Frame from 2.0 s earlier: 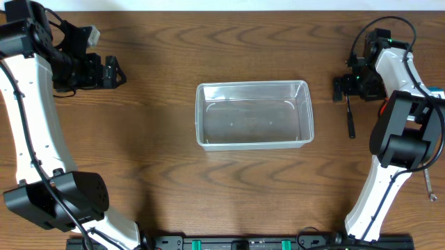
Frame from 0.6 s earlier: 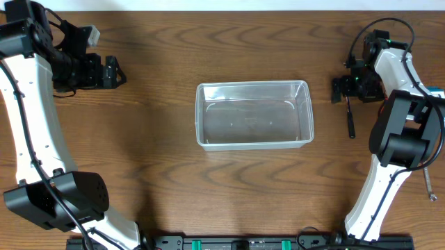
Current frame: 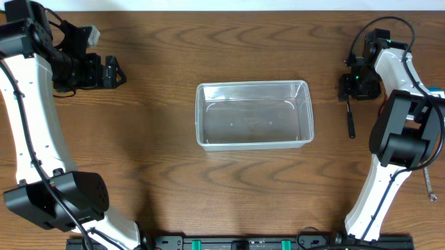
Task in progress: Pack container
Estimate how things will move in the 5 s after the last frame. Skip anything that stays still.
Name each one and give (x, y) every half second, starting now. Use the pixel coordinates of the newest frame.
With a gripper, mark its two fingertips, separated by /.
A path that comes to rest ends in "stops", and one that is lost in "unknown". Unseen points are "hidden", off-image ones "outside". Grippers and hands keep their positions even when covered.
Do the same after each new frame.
small hammer with black handle: (349, 106) (350, 106) (356, 95) (329, 58) (266, 72) (275, 110) (270, 134) (269, 139) stops
right gripper: (342, 97)/(355, 97) (346, 97)/(351, 97) (352, 85)/(357, 85) (322, 50)/(327, 47) (258, 71)/(262, 66) (258, 106)/(261, 101) (255, 103)/(258, 97) (249, 102)/(254, 91) (342, 93)/(361, 89) (399, 81)/(426, 85) (366, 94)/(396, 101)

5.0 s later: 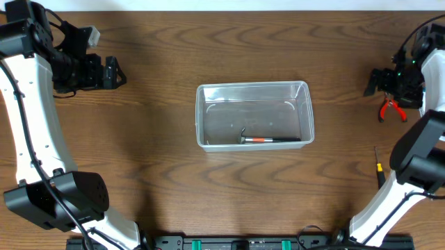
right gripper: (366, 94)/(396, 101) (371, 95)/(402, 106) (373, 98)/(405, 108) (370, 95)/(400, 104) (363, 99)/(395, 107) (363, 98)/(395, 106) (363, 97)/(395, 105) (362, 99)/(394, 106) (361, 101)/(393, 108) (360, 103)/(392, 110) (363, 104)/(394, 112)

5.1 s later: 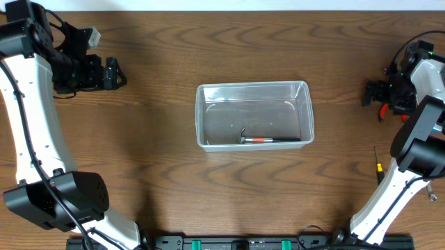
red-handled pliers: (392, 108) (392, 108) (391, 107) (390, 105) (390, 100) (352, 55) (313, 64) (283, 88) (258, 110) (257, 124) (257, 134)
right gripper: (364, 104)/(395, 112) (368, 105)/(393, 111) (375, 107)/(388, 111) (377, 106)/(386, 109) (377, 102)/(386, 104) (349, 75)/(356, 70) (315, 86)/(320, 78) (287, 105)/(291, 98) (264, 123)/(267, 115) (261, 129)/(266, 120) (263, 125)/(271, 114)

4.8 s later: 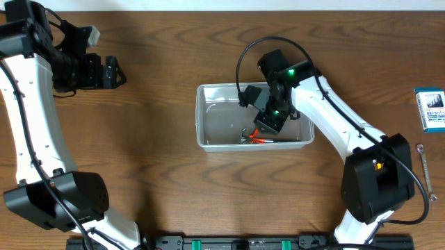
right gripper: (259, 131)/(266, 119) (269, 116)/(278, 106) (321, 130)/(343, 125) (383, 129)/(410, 132) (412, 93)/(440, 97) (418, 80)/(444, 82) (434, 86)/(444, 94) (437, 92)/(444, 102) (431, 97)/(444, 107) (424, 102)/(444, 112) (423, 107)/(444, 116)

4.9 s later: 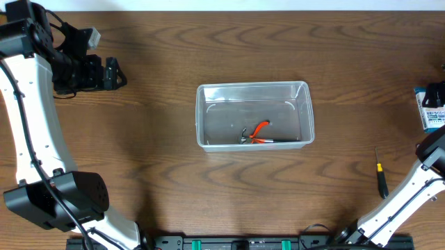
blue and white box: (432, 110) (432, 110) (432, 110) (432, 110) (432, 110) (432, 110) (432, 109) (432, 109) (431, 100) (430, 87) (429, 74)
right gripper: (424, 106)/(444, 115) (417, 111)/(444, 117) (418, 112)/(444, 117) (419, 112)/(444, 118) (423, 115)/(444, 121) (417, 119)/(444, 121) (418, 119)/(444, 120) (420, 119)/(444, 119) (419, 111)/(444, 111) (419, 99)/(444, 99) (418, 87)/(444, 86)

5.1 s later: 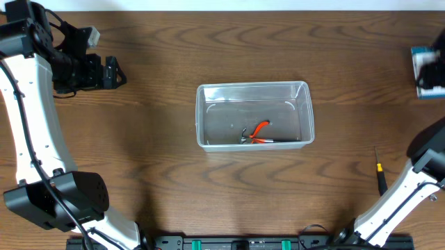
blue and white box: (429, 72) (340, 30) (310, 62) (279, 94) (255, 120) (257, 125) stops
right gripper: (418, 85)/(444, 85) (342, 51)/(364, 37) (315, 80)/(331, 64) (287, 109)/(299, 90) (264, 132)/(272, 111) (258, 130)/(269, 112) (267, 124)/(281, 110) (311, 138)/(333, 133) (343, 164)/(371, 166) (349, 159)/(378, 157) (353, 161)/(382, 156)

